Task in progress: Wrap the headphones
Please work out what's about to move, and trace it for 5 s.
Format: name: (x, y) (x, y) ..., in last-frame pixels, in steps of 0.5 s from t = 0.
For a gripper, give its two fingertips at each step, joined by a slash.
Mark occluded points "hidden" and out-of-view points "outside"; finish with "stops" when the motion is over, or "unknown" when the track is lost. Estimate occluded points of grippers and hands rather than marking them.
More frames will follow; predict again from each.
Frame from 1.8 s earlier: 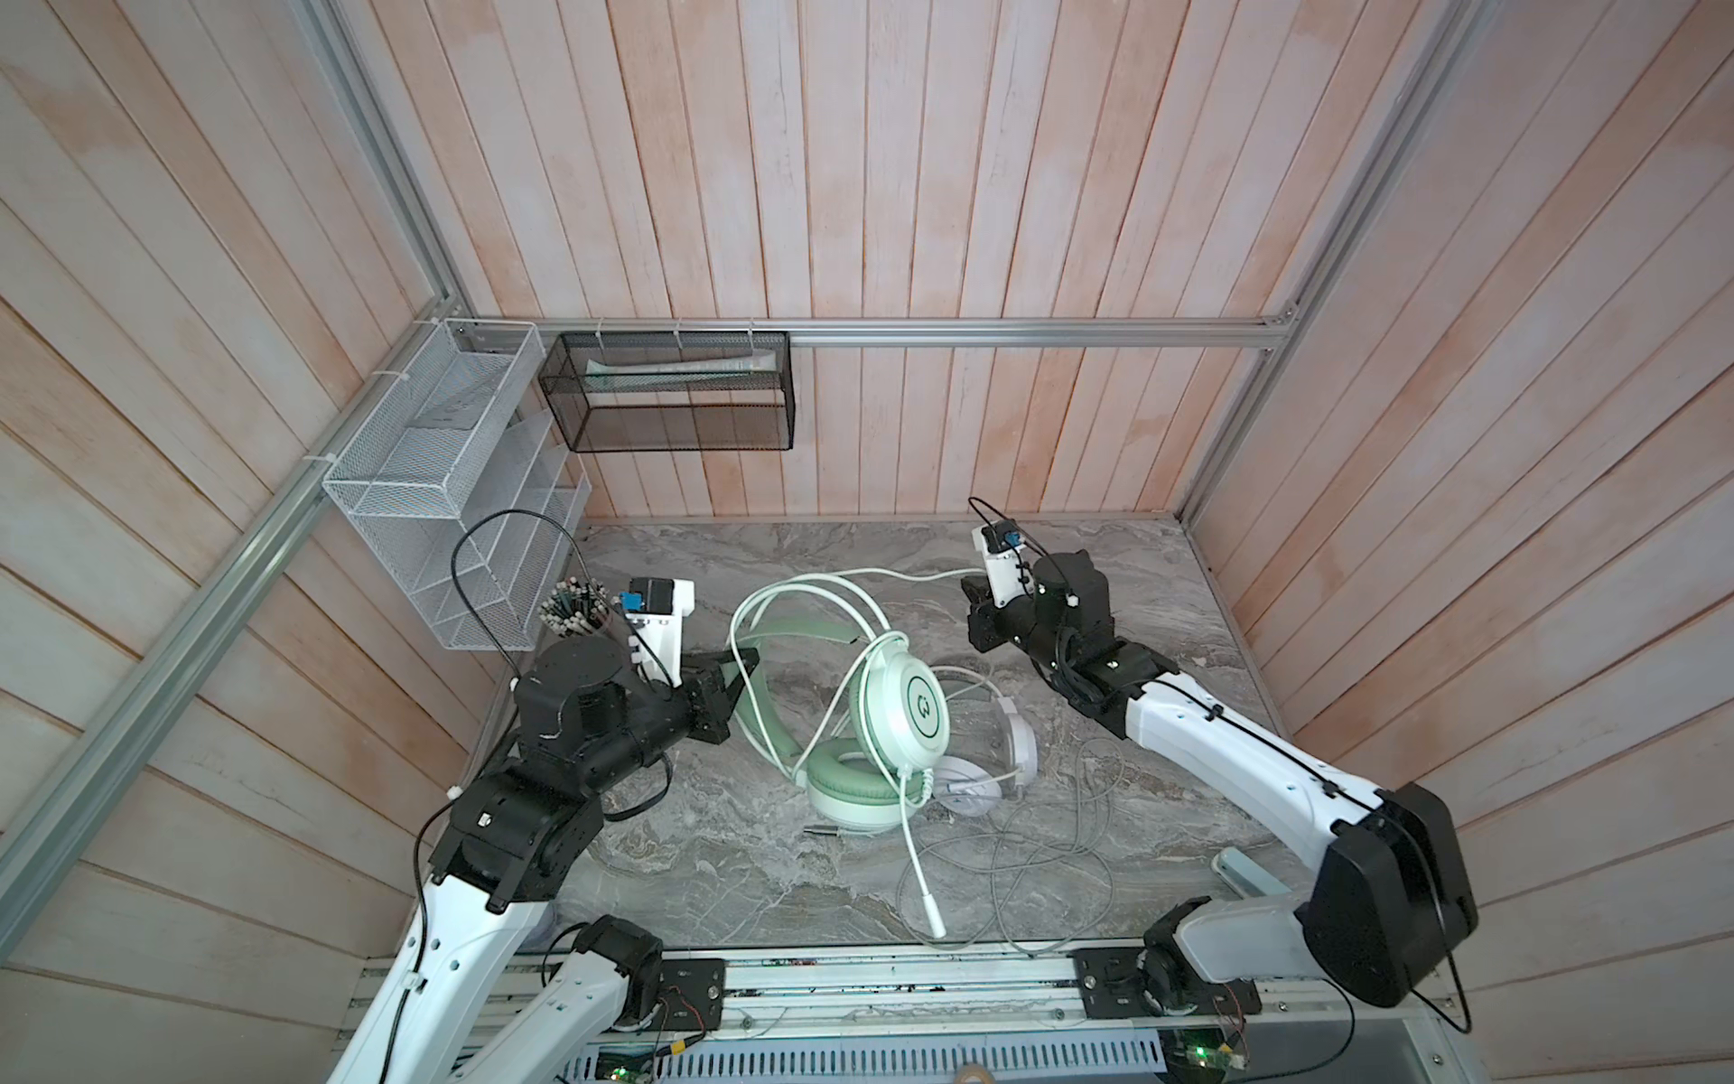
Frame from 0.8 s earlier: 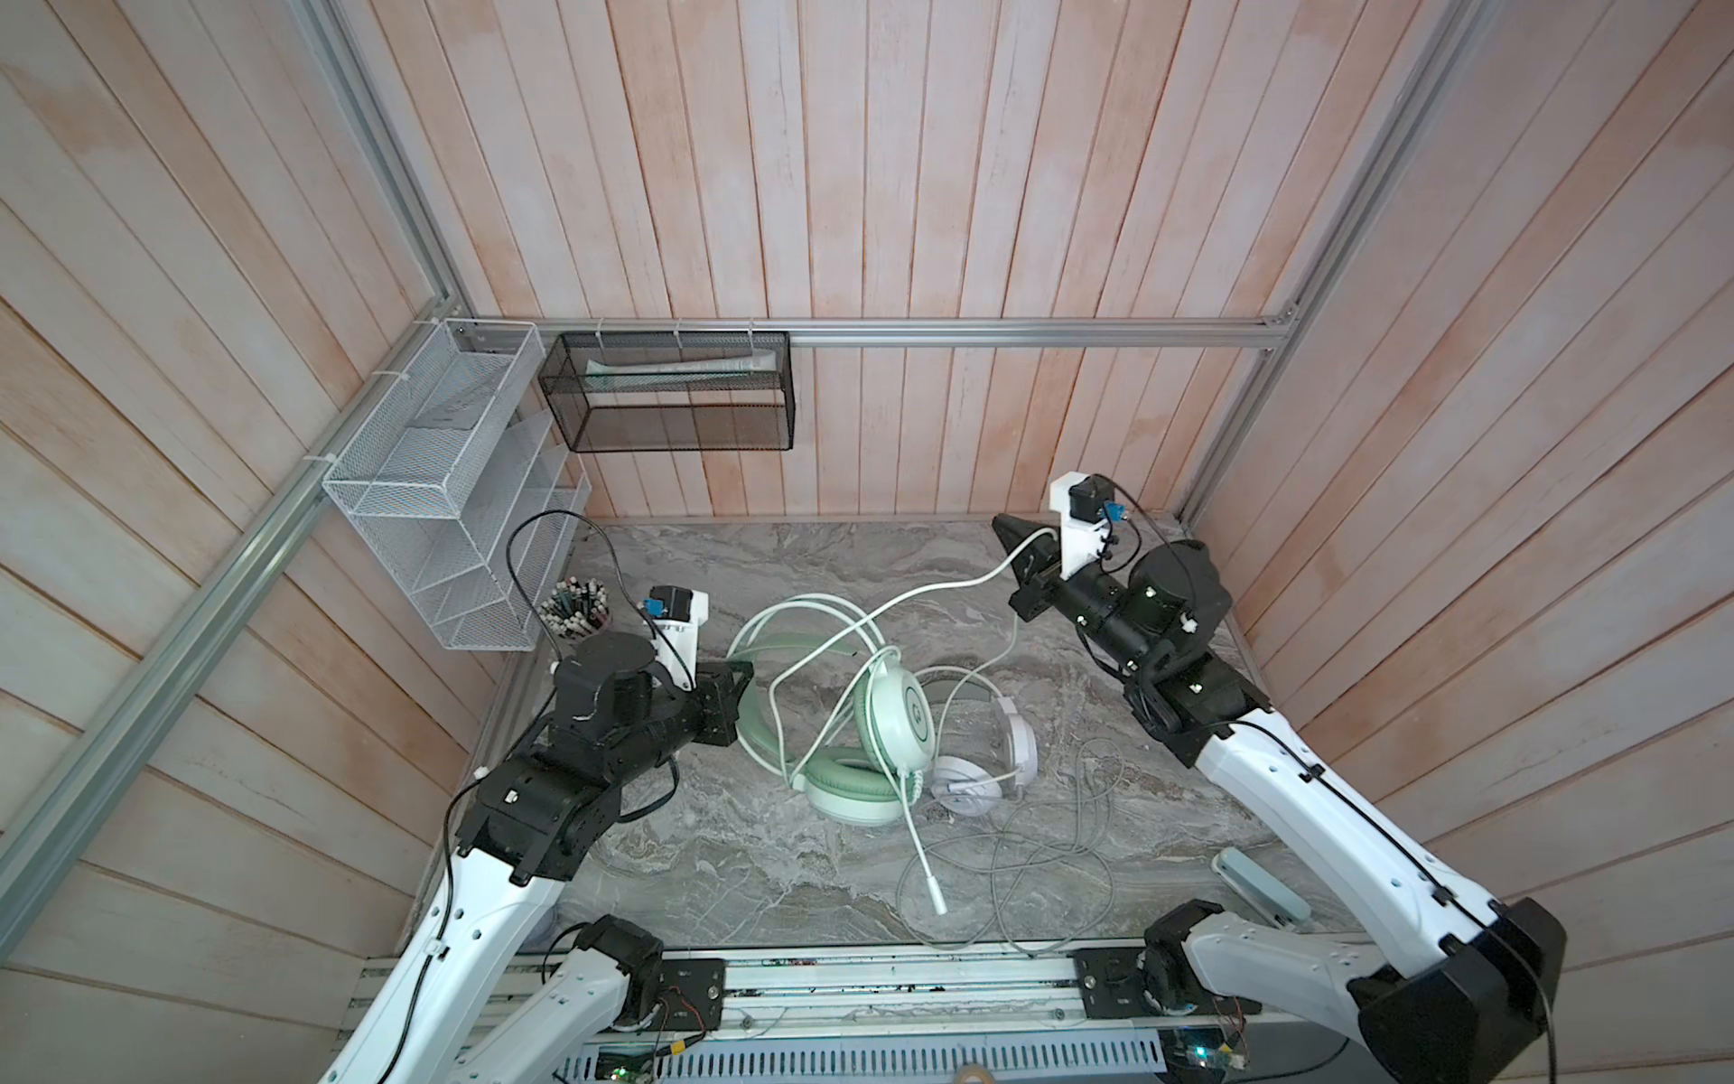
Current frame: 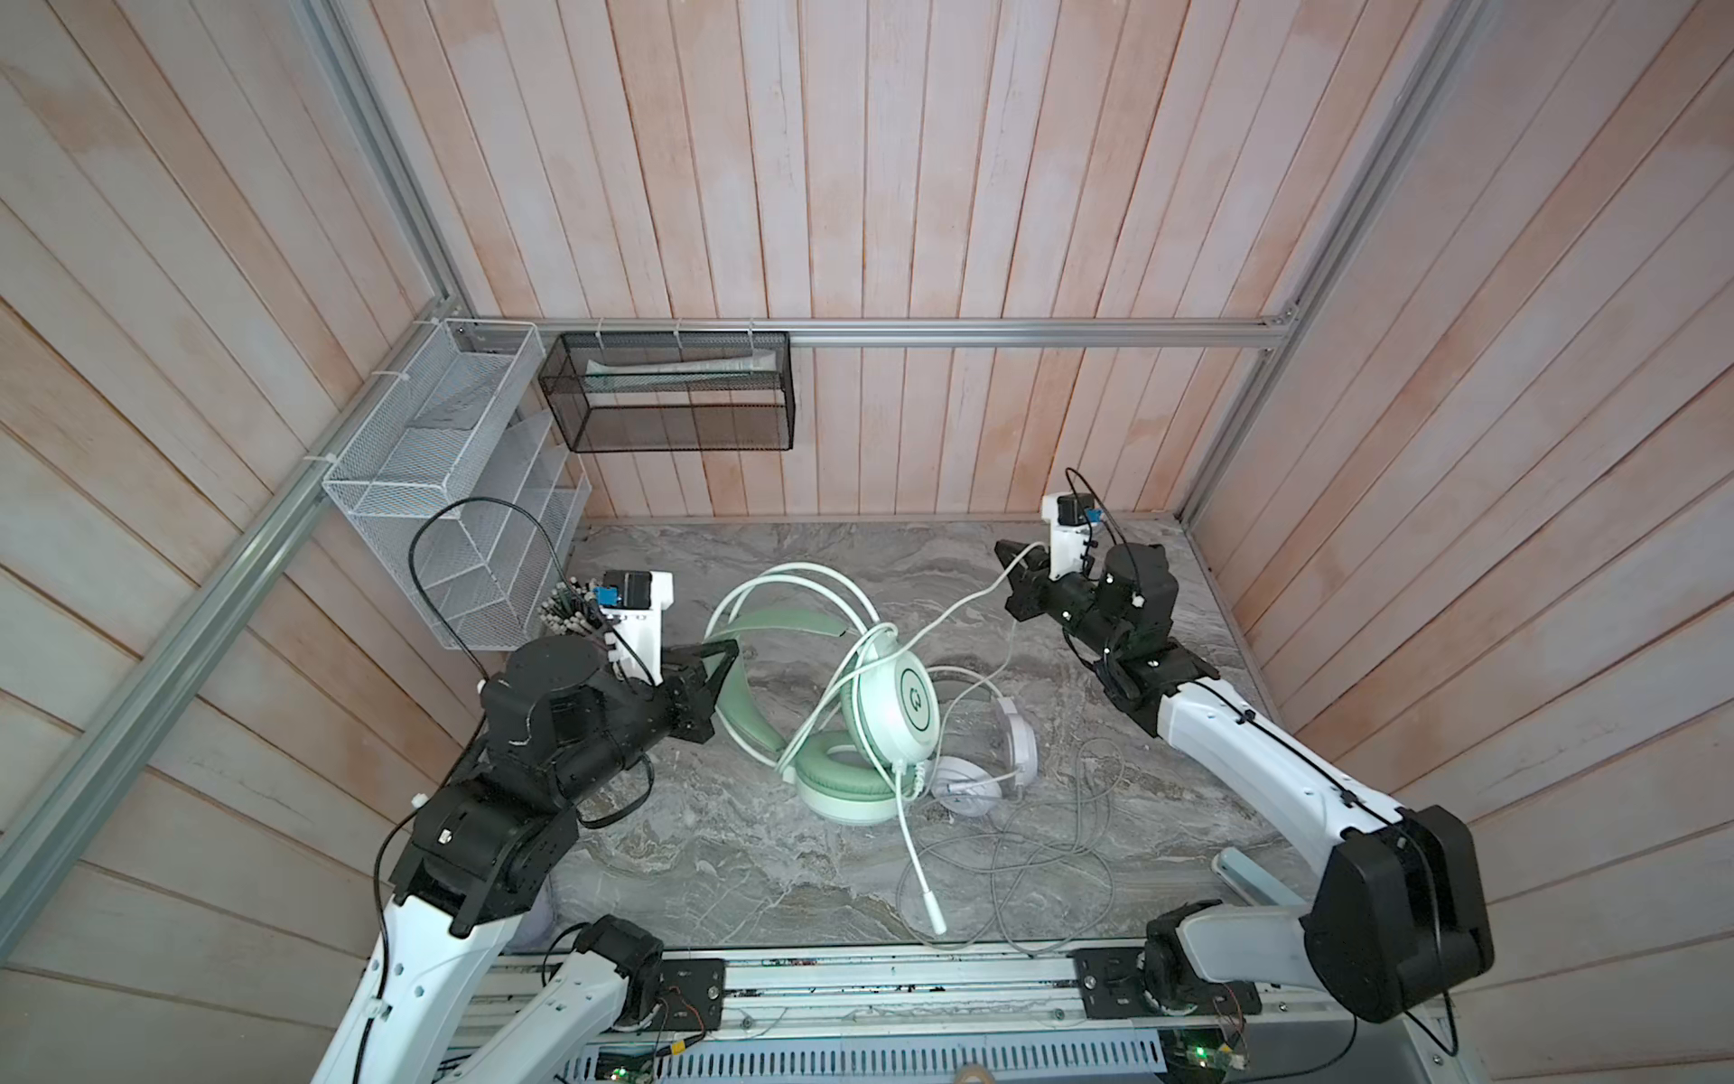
mint green headphones: (845, 702) (852, 698) (858, 694) (864, 657) (848, 550) (821, 530) (794, 509) (785, 557) (794, 633) (810, 695) (826, 749)
left gripper: (740, 642)/(734, 659) (749, 636)/(744, 652) (758, 630)/(753, 646) (774, 607)/(771, 622) (775, 561)/(775, 572) (748, 561)/(750, 573) (721, 561)/(725, 574) (716, 590)/(722, 604) (727, 650)/(734, 664) (734, 697)/(741, 712) (735, 727)/(740, 743)
right gripper: (997, 542)/(1002, 550) (979, 539)/(985, 547) (962, 536)/(967, 544) (937, 560)/(943, 568) (902, 640)/(908, 648) (858, 689)/(862, 697) (814, 739)/(817, 747) (801, 806)/(806, 814) (858, 816)/(864, 824) (912, 762)/(917, 770) (935, 696)/(941, 704)

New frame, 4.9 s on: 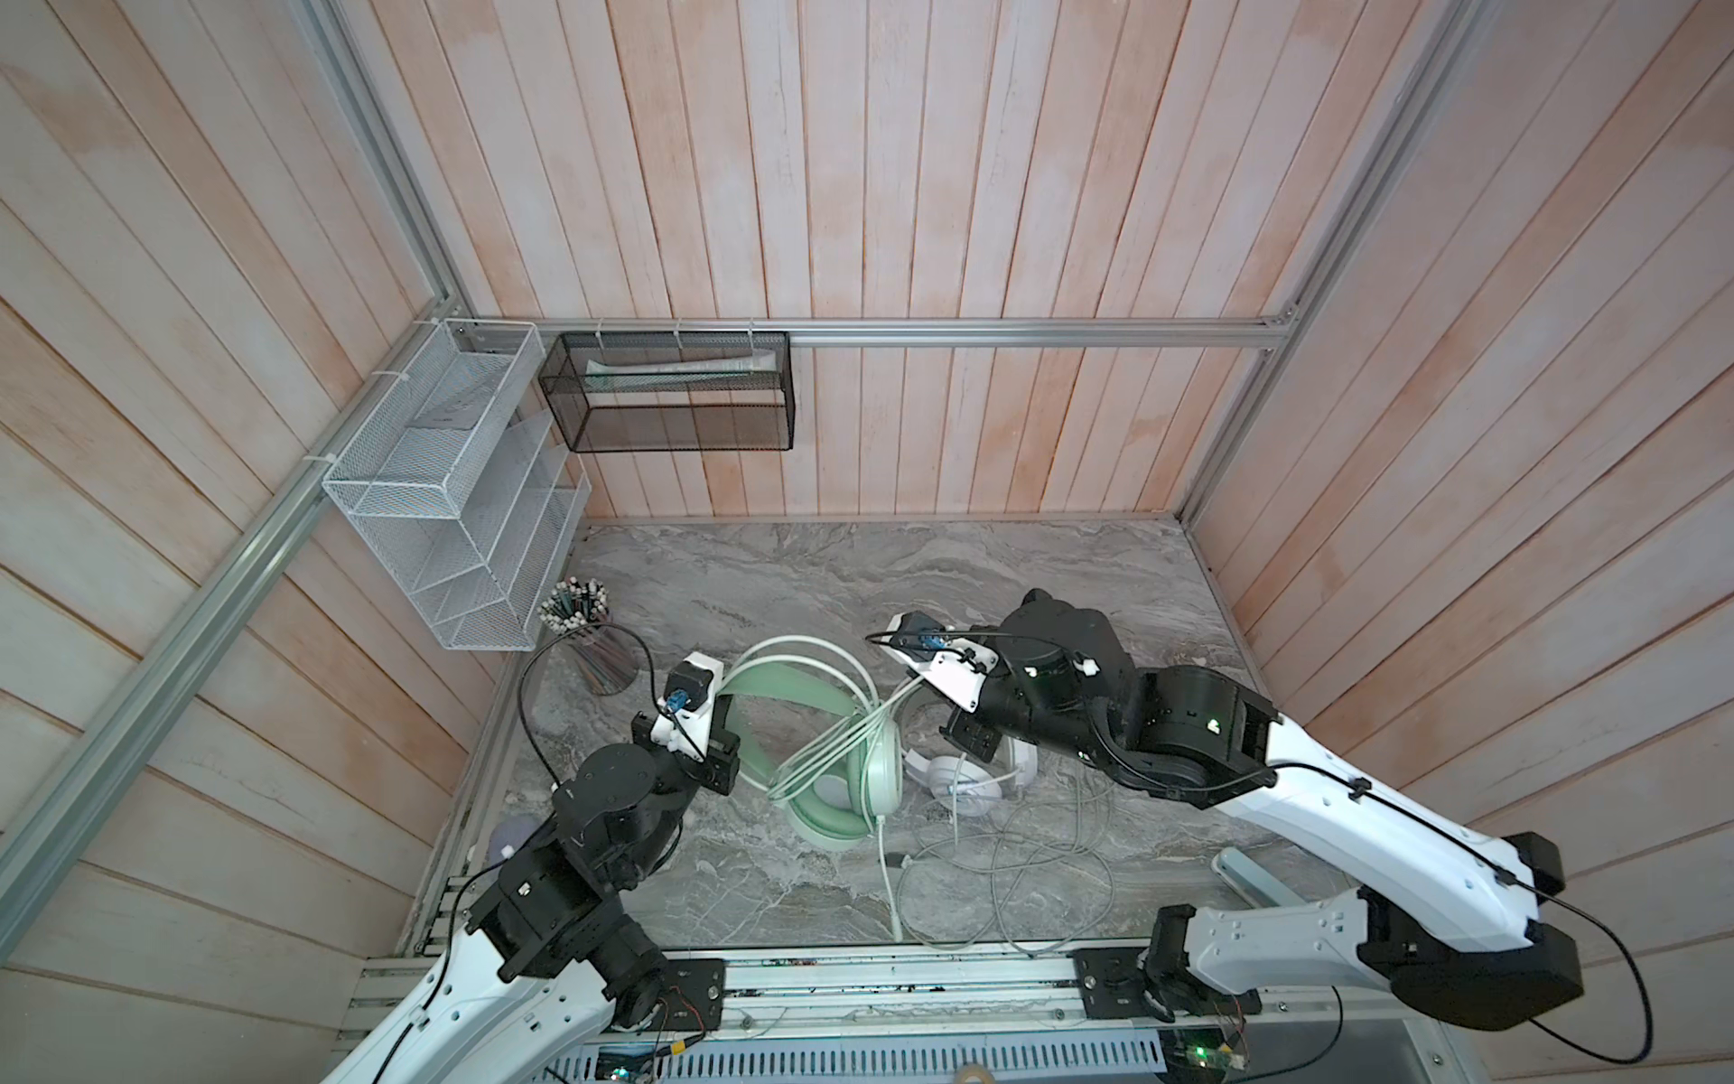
mint green headphones: (826, 748) (829, 750) (850, 734) (862, 698) (860, 642) (860, 621) (855, 609) (840, 591) (824, 575) (808, 561) (780, 566)
left gripper: (737, 726)/(742, 743) (735, 713)/(736, 729) (754, 665)/(749, 681) (755, 642)/(750, 658) (754, 609)/(752, 623) (758, 595)/(756, 608) (753, 590)/(750, 604) (735, 582)/(732, 596) (721, 577)/(719, 590) (709, 573)/(709, 587) (692, 599)/(697, 612)
right gripper: (937, 705)/(943, 713) (924, 647)/(929, 655) (916, 628)/(922, 636) (920, 658)/(926, 666) (918, 707)/(923, 715) (905, 732)/(911, 740) (893, 744)/(899, 752) (880, 763)/(885, 771) (870, 780)/(875, 788) (856, 799)/(861, 807) (768, 874)/(773, 883)

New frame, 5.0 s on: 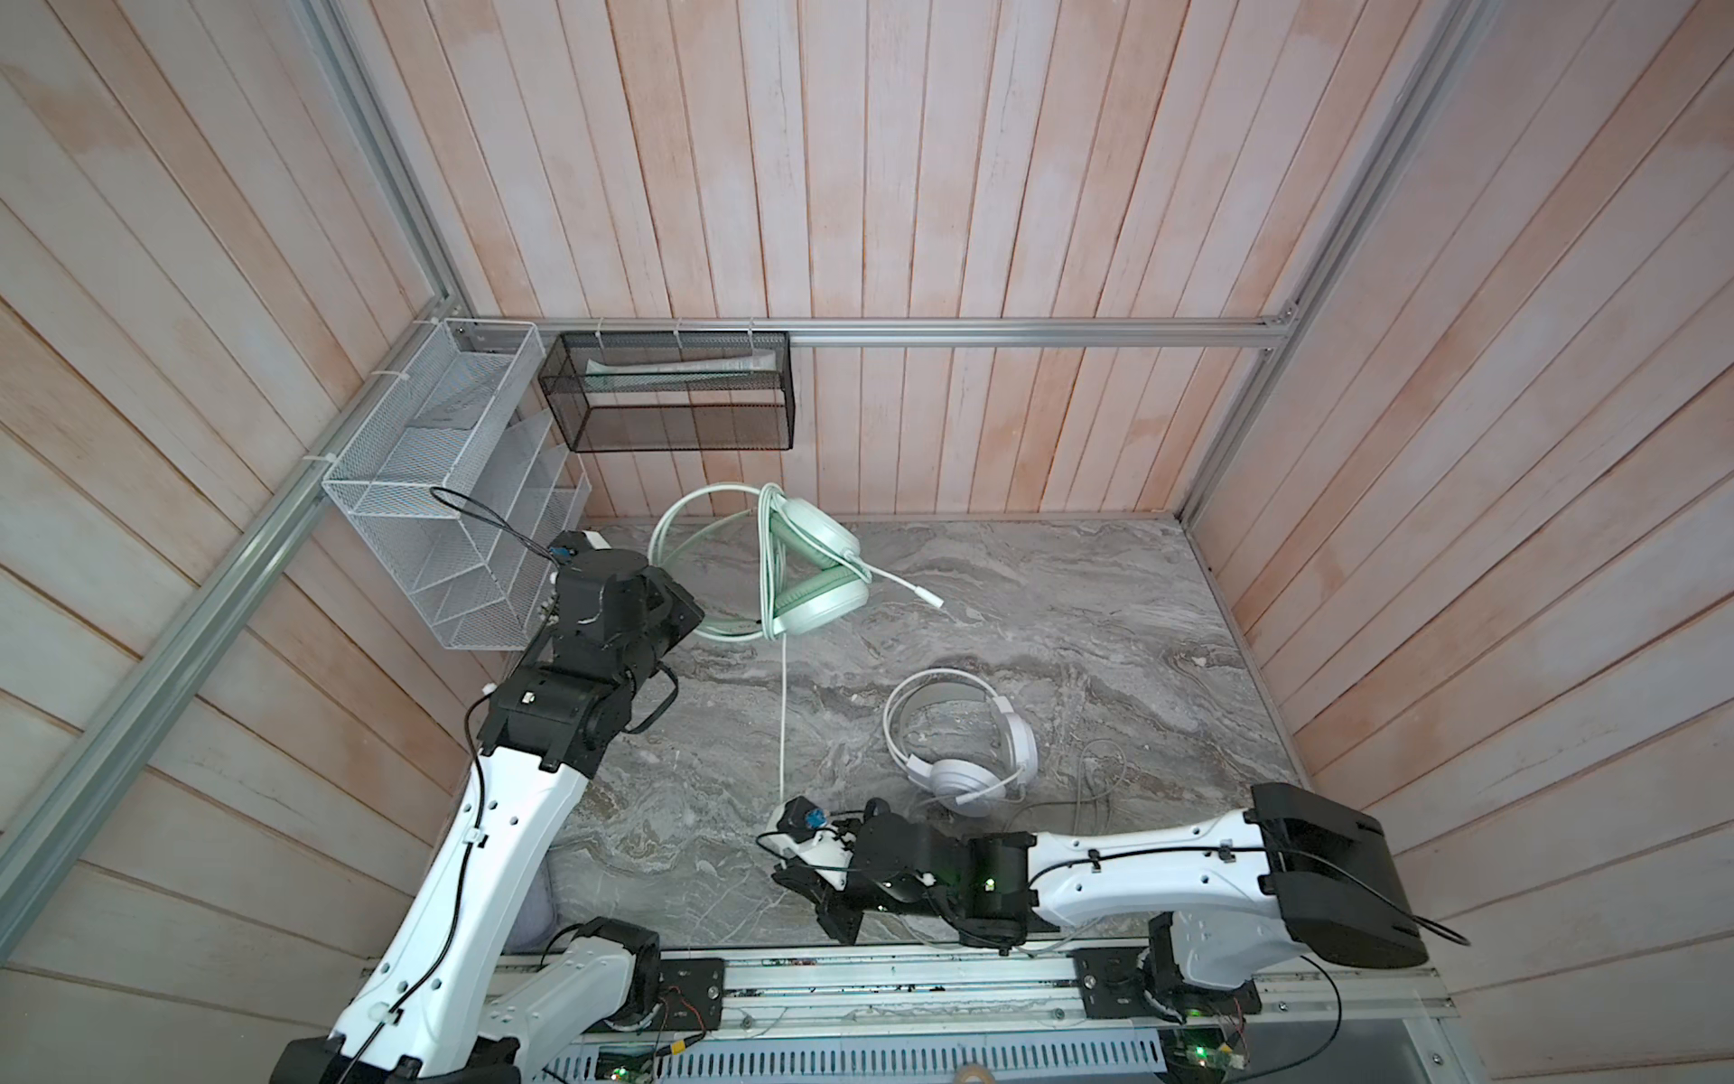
mint green headphones: (783, 564) (779, 609) (806, 698) (820, 722) (825, 719) (825, 717) (821, 706) (820, 687) (824, 675) stops
left gripper: (694, 596)/(699, 610) (699, 635)/(704, 648) (726, 699)/(731, 712) (732, 715)/(737, 730) (732, 707)/(737, 724) (728, 702)/(734, 718) (722, 695)/(727, 711) (721, 684)/(727, 700) (733, 680)/(739, 695) (749, 686)/(755, 698) (754, 692)/(760, 703)
right gripper: (775, 870)/(780, 878) (771, 907)/(778, 915) (842, 777)/(850, 785) (875, 690)/(881, 698) (880, 640)/(885, 648) (878, 636)/(883, 644) (890, 645)/(895, 653) (923, 641)/(935, 663) (967, 635)/(985, 681) (983, 642)/(995, 691) (977, 649)/(988, 698)

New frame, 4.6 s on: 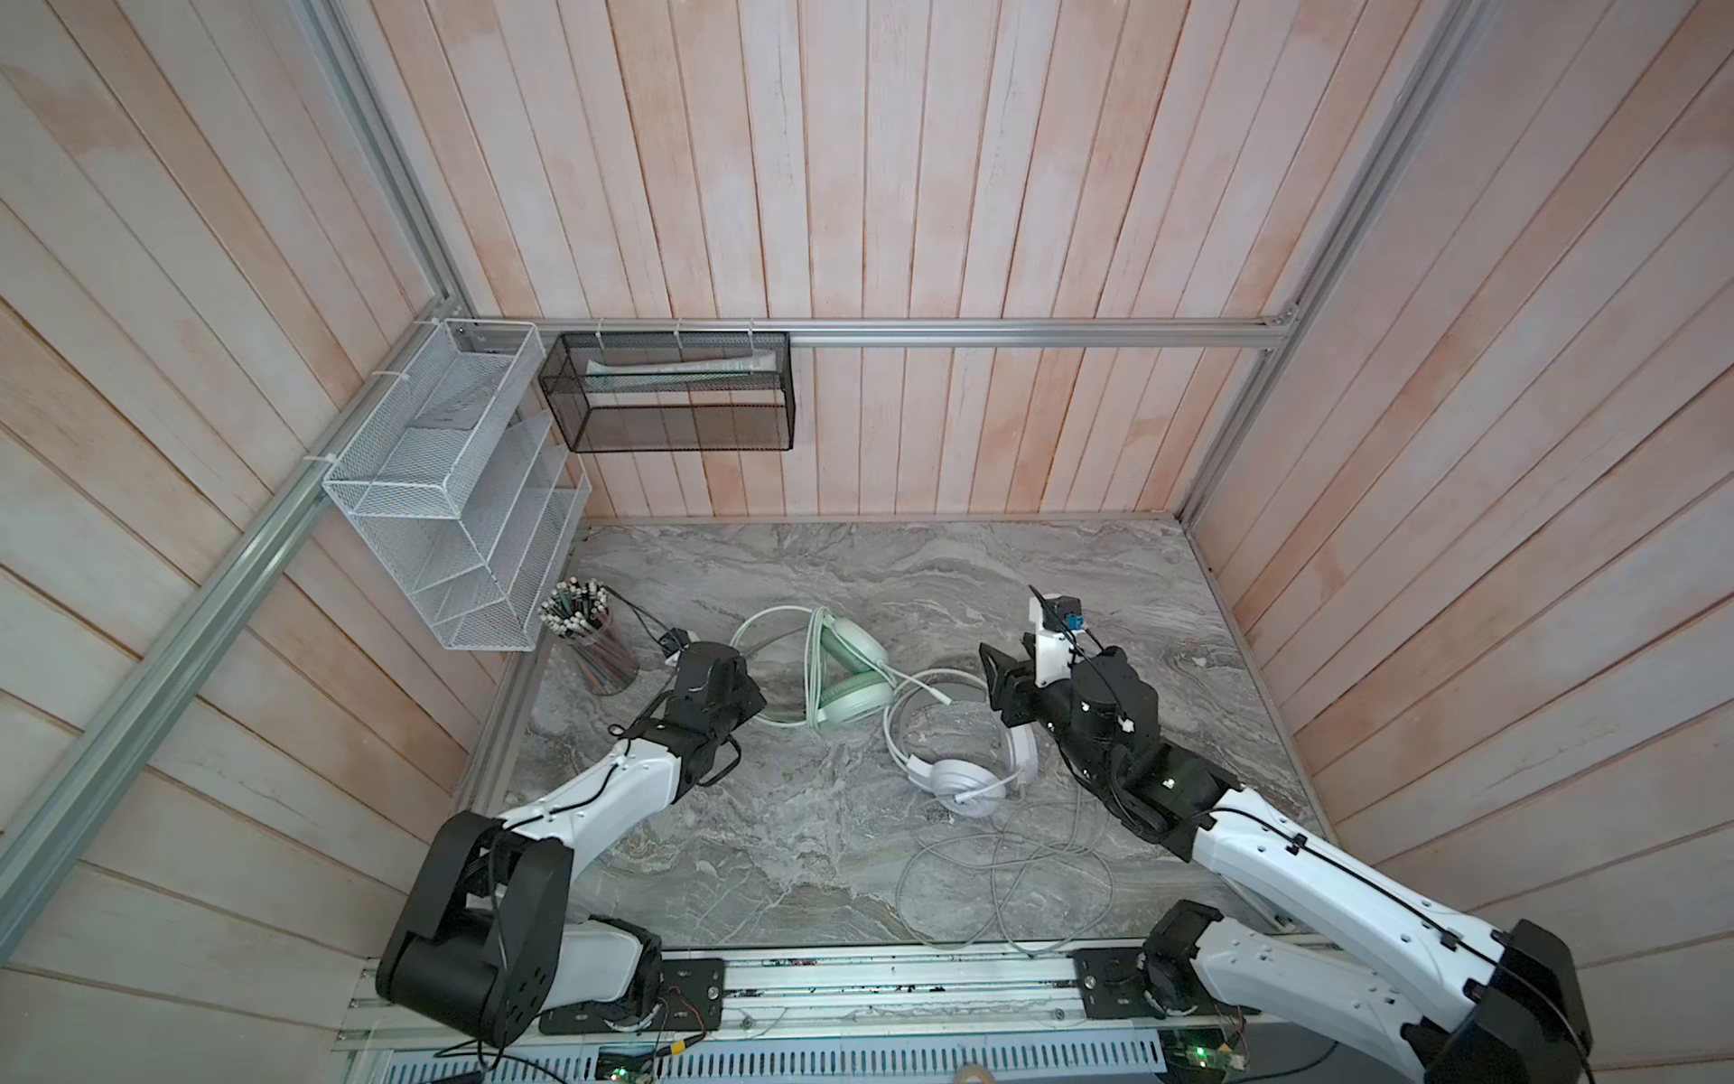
left gripper: (753, 688)/(759, 699) (754, 693)/(761, 705) (755, 698)/(763, 711) (747, 678)/(764, 702) (735, 652)/(755, 687) (766, 649)/(779, 692) (841, 692)/(837, 736) (864, 713)/(853, 756) (852, 713)/(844, 756) (851, 713)/(845, 756) (867, 709)/(859, 752)
right gripper: (981, 645)/(992, 694) (975, 651)/(987, 700) (969, 657)/(982, 705) (965, 659)/(979, 707) (970, 662)/(983, 711) (980, 680)/(993, 727) (994, 699)/(1004, 745) (950, 746)/(970, 794) (874, 782)/(894, 828) (900, 781)/(911, 825) (978, 755)/(983, 799)

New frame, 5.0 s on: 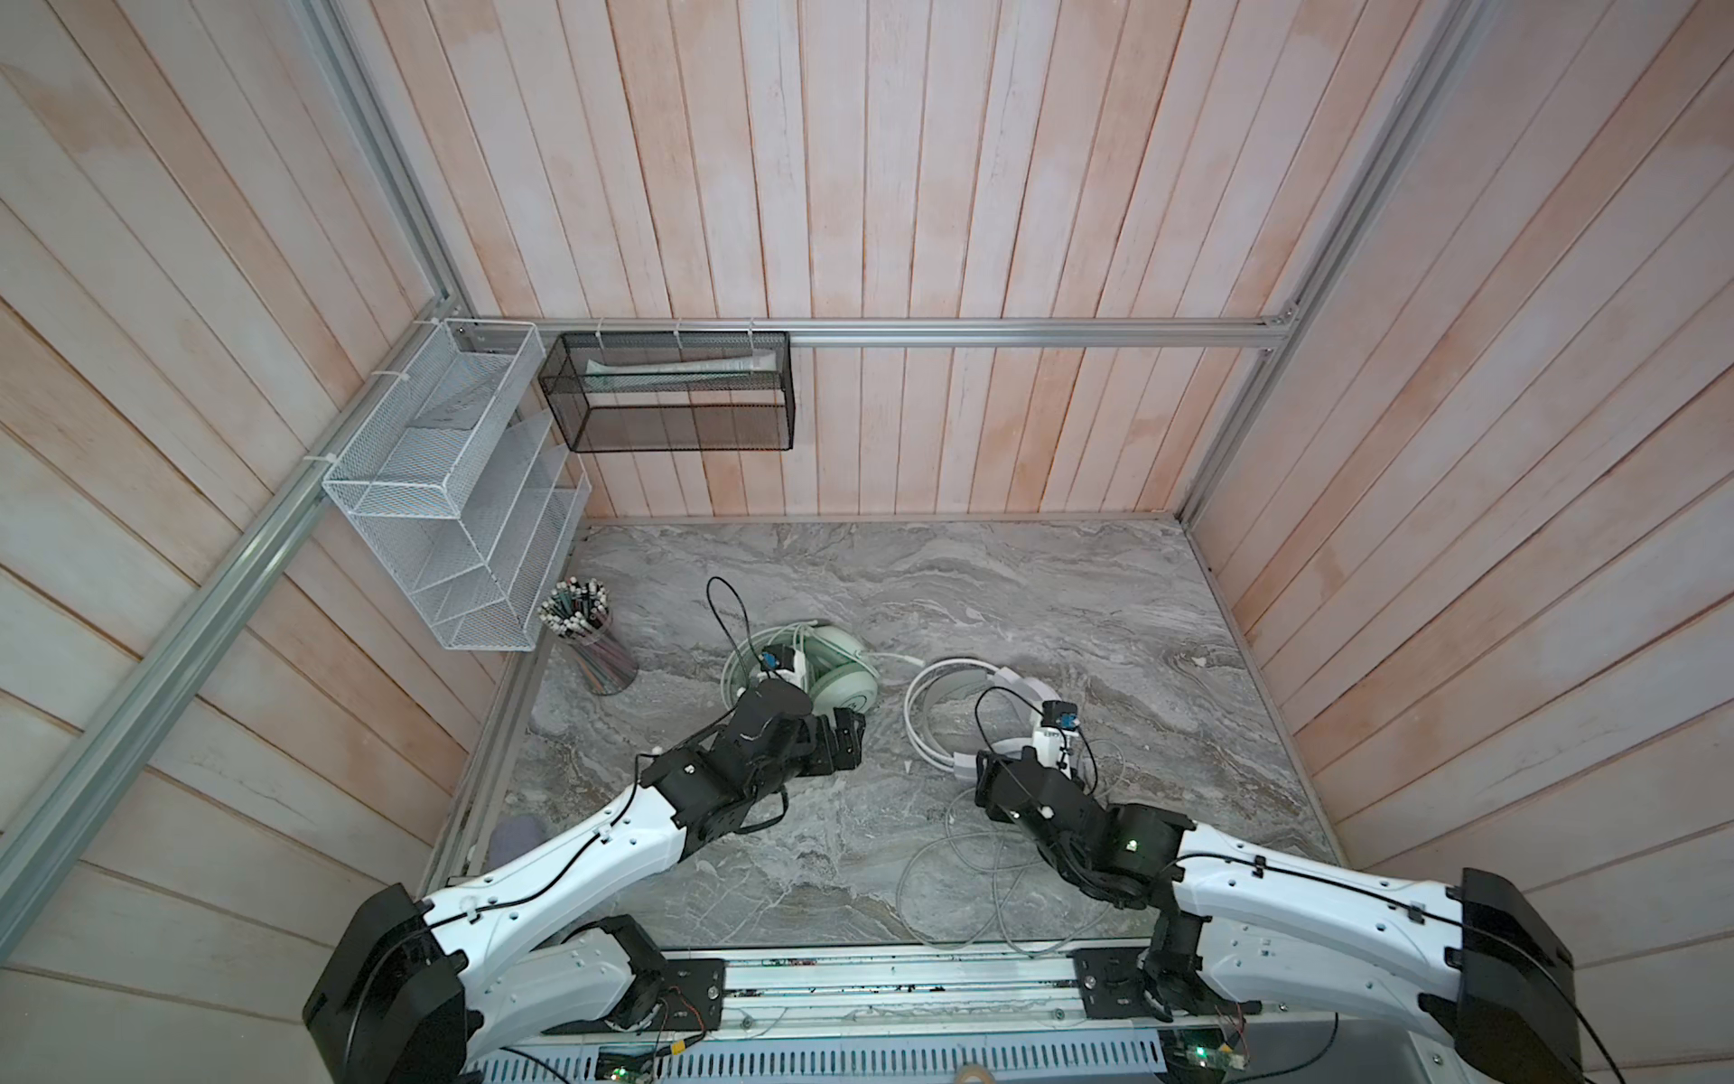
left gripper: (864, 710)/(856, 753) (903, 694)/(899, 738) (928, 699)/(927, 742) (944, 698)/(942, 742) (946, 696)/(944, 740) (937, 694)/(935, 737) (972, 700)/(963, 749) (980, 715)/(965, 762) (976, 724)/(958, 771) stops
right gripper: (975, 756)/(981, 799) (1016, 740)/(1017, 788) (1022, 729)/(1038, 795) (1021, 728)/(1045, 801) (1018, 733)/(1044, 804) stops

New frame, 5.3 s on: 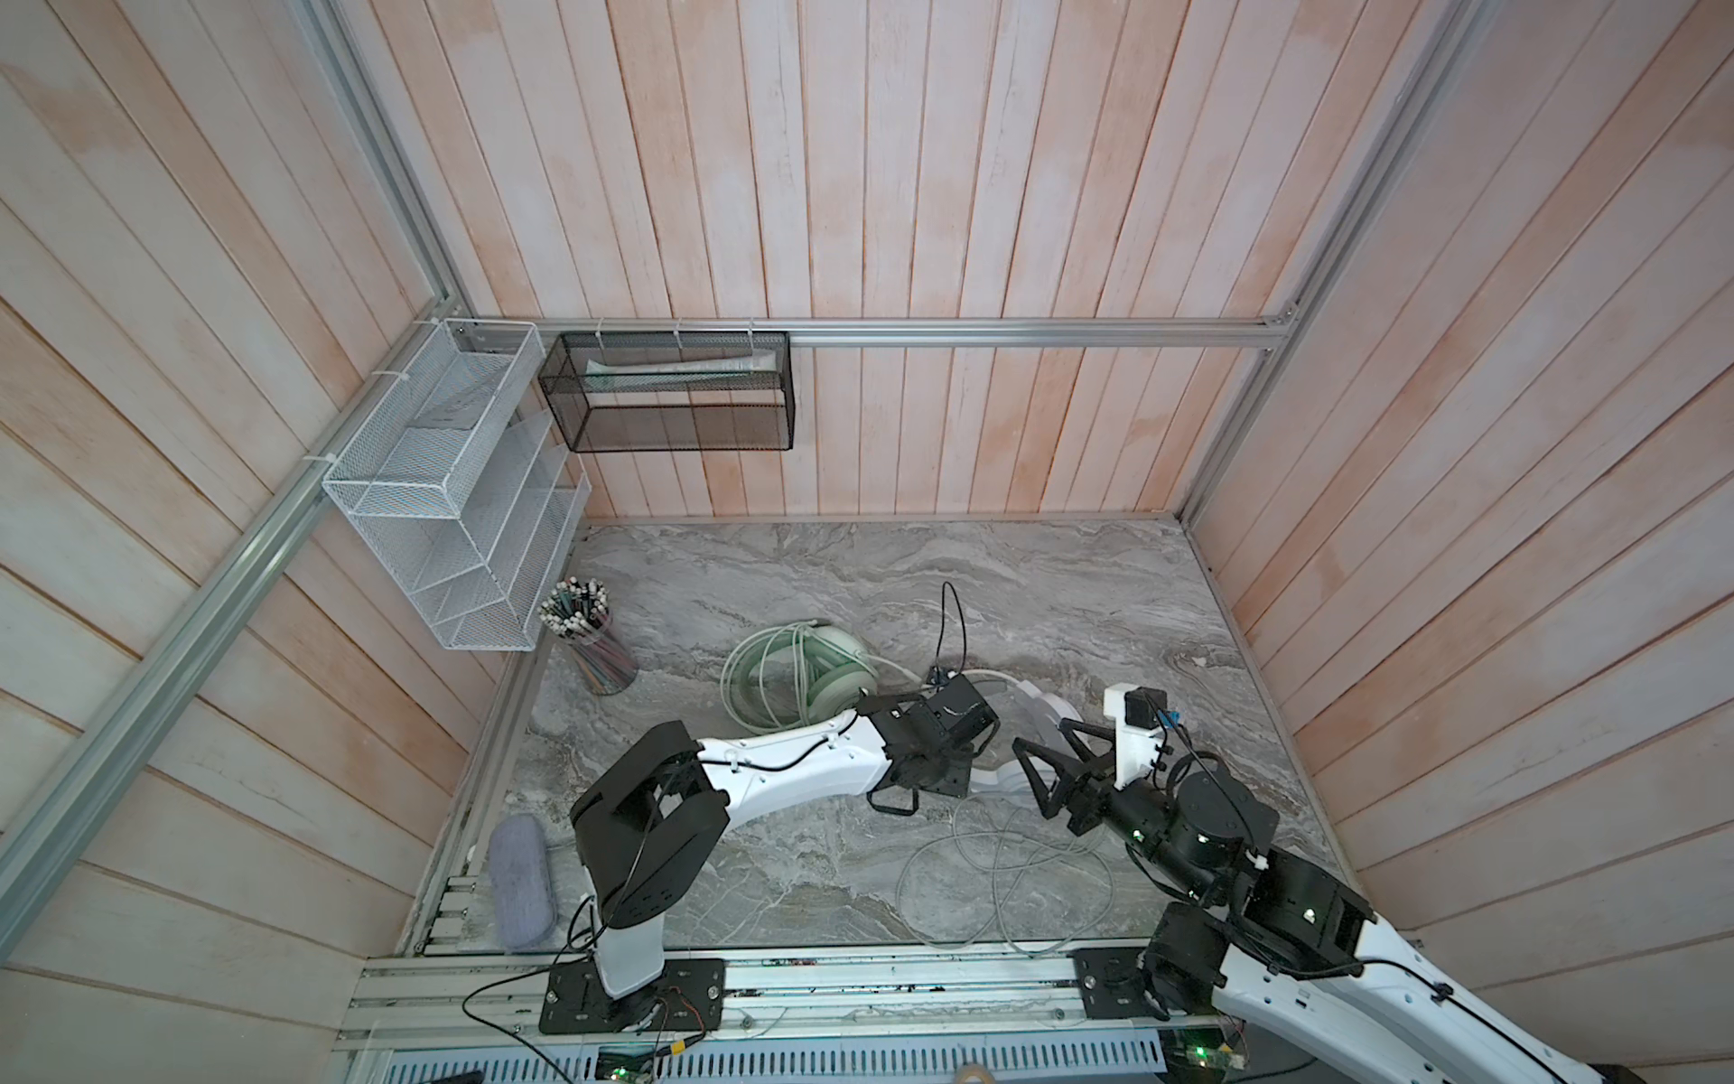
white headphones: (1008, 734) (1008, 734) (1008, 734) (1008, 737) (1011, 808) (1005, 821) (1002, 821) (999, 820) (994, 819) (995, 818) (1011, 805)
left gripper: (975, 743)/(959, 791) (959, 713)/(948, 759) (965, 718)/(951, 762) (962, 721)/(946, 762) (962, 756)/(943, 802) (959, 808)/(937, 854) (957, 795)/(923, 822) (943, 793)/(906, 805) (927, 788)/(898, 790) (921, 781)/(905, 784) (932, 772)/(916, 775)

